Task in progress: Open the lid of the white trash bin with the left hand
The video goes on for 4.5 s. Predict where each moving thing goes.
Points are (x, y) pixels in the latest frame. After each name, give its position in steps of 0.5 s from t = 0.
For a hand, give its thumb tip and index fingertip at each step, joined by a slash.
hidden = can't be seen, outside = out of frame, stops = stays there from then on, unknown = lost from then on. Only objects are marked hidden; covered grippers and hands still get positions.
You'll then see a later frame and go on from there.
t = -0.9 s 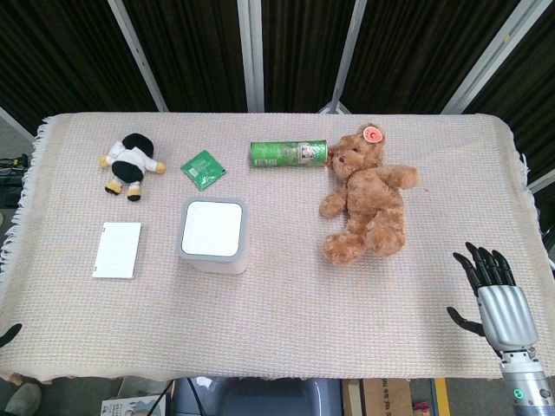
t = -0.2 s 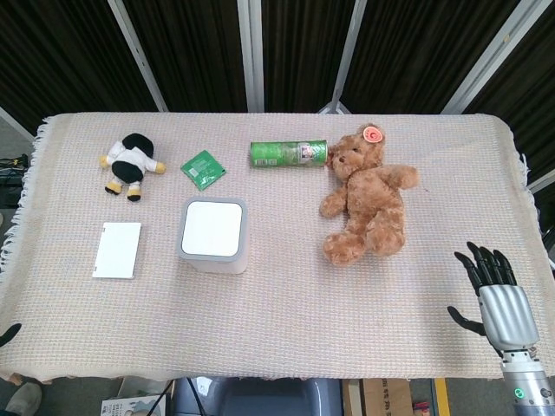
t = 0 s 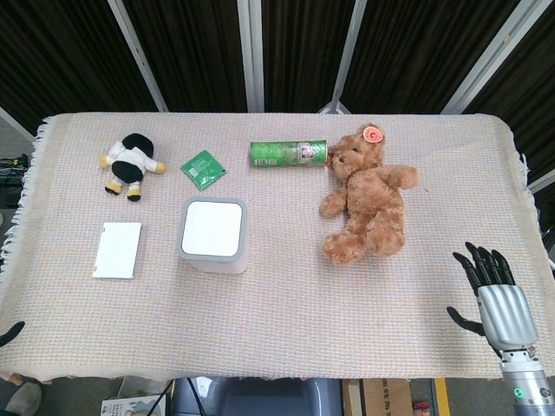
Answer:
white trash bin lid: (212, 229) (212, 229) (212, 229) (212, 229) (212, 229) (212, 229) (212, 229) (212, 227) (211, 213) (212, 198)
left hand: (23, 323)/(0, 262) (29, 284)/(32, 237) (102, 250)/(122, 221) (146, 260)/(168, 235) (168, 258)/(192, 235) (181, 262)/(203, 241) (188, 264)/(210, 244) (189, 266)/(211, 240) (138, 280)/(150, 235) (76, 296)/(75, 231)
right hand: (448, 309)/(454, 254) (449, 309)/(455, 254) (448, 309)/(454, 254) (452, 308)/(458, 253) (457, 309)/(464, 254) (460, 310)/(469, 255) stops

